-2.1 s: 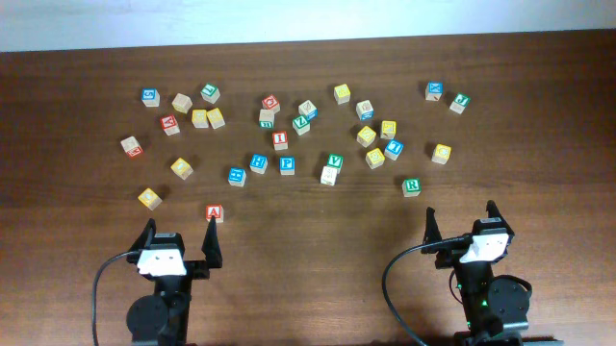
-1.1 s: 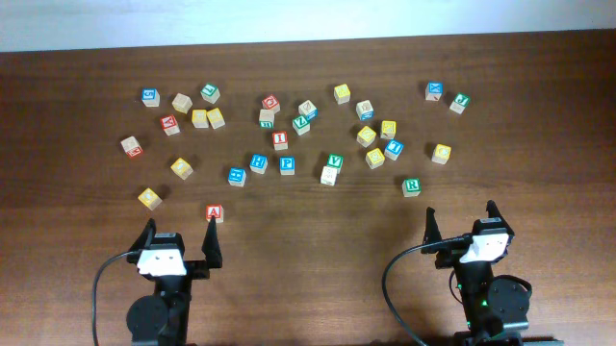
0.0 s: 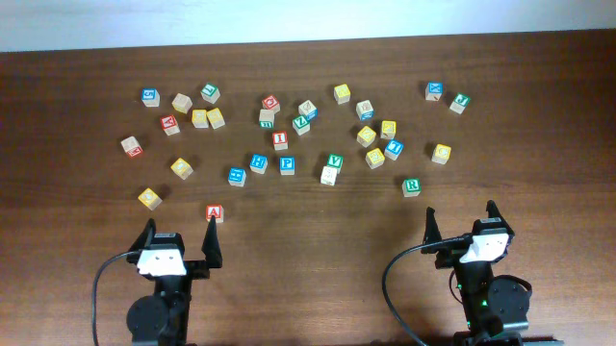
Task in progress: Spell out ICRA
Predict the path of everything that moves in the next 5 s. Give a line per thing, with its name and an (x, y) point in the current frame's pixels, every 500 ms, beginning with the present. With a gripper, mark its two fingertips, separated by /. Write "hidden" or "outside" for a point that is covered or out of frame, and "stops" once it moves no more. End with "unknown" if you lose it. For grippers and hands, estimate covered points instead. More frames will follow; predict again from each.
robot's left gripper: (154, 221)/(207, 218) (173, 203)/(231, 223) (197, 151)/(245, 174) (241, 165)/(287, 171) (257, 187)/(305, 181) (257, 143)/(303, 133) (241, 97)/(287, 92) (244, 109)/(283, 107) (272, 135)/(297, 131) (275, 139)/(286, 137) (278, 135)/(285, 133)

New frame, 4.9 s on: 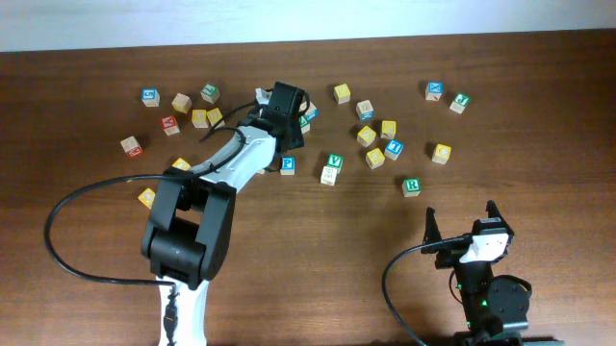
robot's left gripper: (277, 135)/(285, 133) (271, 127)/(279, 126) (277, 212)/(285, 211) (291, 224)/(299, 223) (286, 223)/(298, 221) (286, 226)/(296, 224) (281, 221)/(291, 219) (278, 223)/(299, 220) (243, 176)/(279, 167) (108, 204)/(149, 169) (123, 209)/(158, 175)

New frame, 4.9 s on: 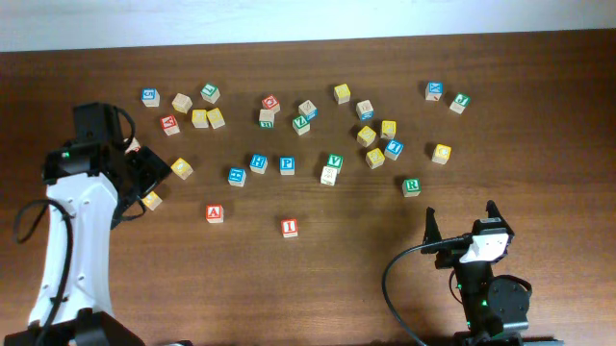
robot's left gripper: (120, 211)/(158, 175) (123, 186)/(158, 151) (140, 154)/(179, 131) (161, 163)/(198, 140) (165, 174)/(195, 143) (101, 140)/(138, 103) (169, 166)/(215, 148) (114, 212)/(156, 177) (122, 211)/(163, 176) stops
robot's right gripper: (430, 210)/(480, 205) (430, 210)/(480, 205) (430, 210)/(480, 205) (430, 210)/(480, 205) (430, 210)/(480, 205) (430, 210)/(480, 205) (430, 210)/(480, 205) (426, 210)/(475, 204) (418, 233)/(461, 196) (433, 166)/(489, 152) (384, 158)/(421, 163)

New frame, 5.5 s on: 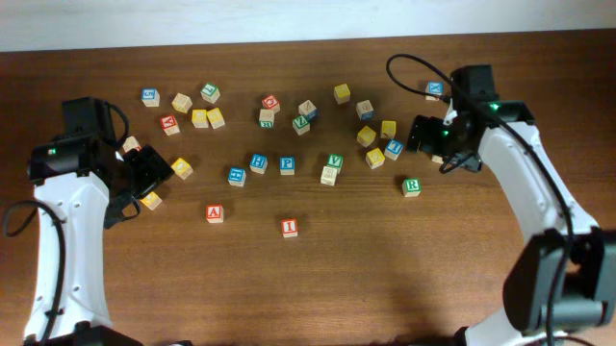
yellow letter C block: (441, 154) (440, 154) (439, 155) (427, 165) hidden hidden hidden (318, 221) stops
robot's right gripper: (411, 144)/(453, 158) (425, 140)/(459, 150) (430, 150)/(441, 154) (431, 151)/(439, 153) (310, 209)/(319, 208) (304, 227)/(313, 225) (302, 226)/(311, 224) (308, 215)/(323, 213) (317, 189)/(353, 192) (414, 178)/(460, 194) (394, 183)/(424, 186)

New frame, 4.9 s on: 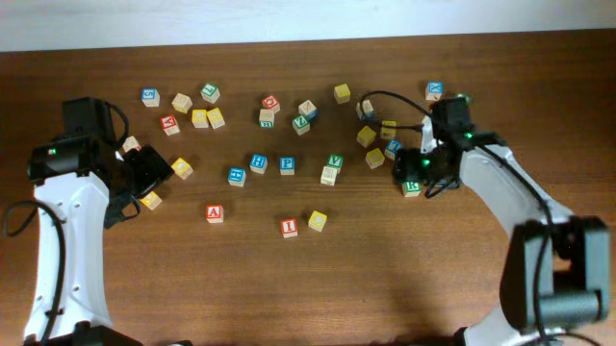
yellow letter C block: (318, 221) (318, 221) (314, 219) (309, 217) (306, 216) stops
green letter R block: (411, 187) (402, 200) (355, 220) (328, 223) (329, 218) stops
red letter A block: (215, 213) (215, 213) (215, 213) (215, 213) (215, 213) (215, 213) (215, 213) (215, 213) (215, 213) (215, 213) (282, 203)
robot's left gripper: (123, 210)/(164, 175) (123, 210)/(164, 175) (123, 210)/(164, 175) (123, 210)/(164, 175) (123, 210)/(164, 175) (123, 210)/(164, 175) (124, 210)/(164, 175) (183, 201)/(228, 191) (203, 213)/(225, 211) (207, 218)/(223, 217) (240, 193)/(250, 190)
robot's right gripper: (394, 172)/(430, 177) (401, 193)/(409, 194) (335, 222)/(343, 223) (320, 213)/(329, 213) (316, 215)/(337, 214) (308, 163)/(332, 163) (332, 149)/(378, 158) (460, 131)/(501, 158) stops

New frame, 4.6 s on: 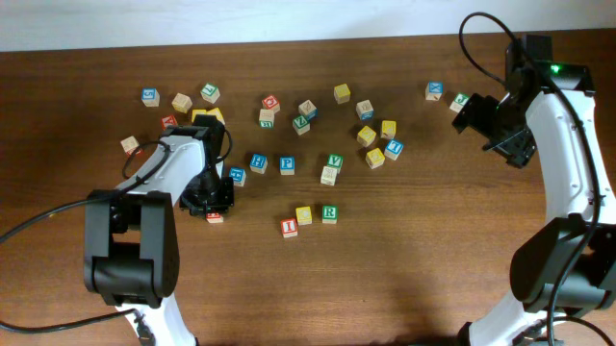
red letter A block: (215, 213) (299, 201) (350, 196) (351, 203) (351, 209) stops
robot's left gripper: (209, 218)/(222, 217) (265, 186)/(274, 183) (351, 199)/(361, 199) (346, 213)/(363, 210) (346, 205)/(368, 203) (291, 134)/(315, 132) (300, 246)/(300, 246) (286, 244)/(286, 244) (286, 237)/(286, 237) (281, 244)/(281, 244) (198, 210)/(243, 189)
robot's right gripper: (460, 131)/(501, 158) (460, 131)/(501, 158) (460, 131)/(501, 158) (460, 131)/(501, 158) (460, 131)/(501, 158) (460, 131)/(501, 158) (460, 131)/(501, 158) (460, 131)/(501, 158) (460, 131)/(501, 158) (460, 131)/(501, 158) (446, 132)/(485, 161)

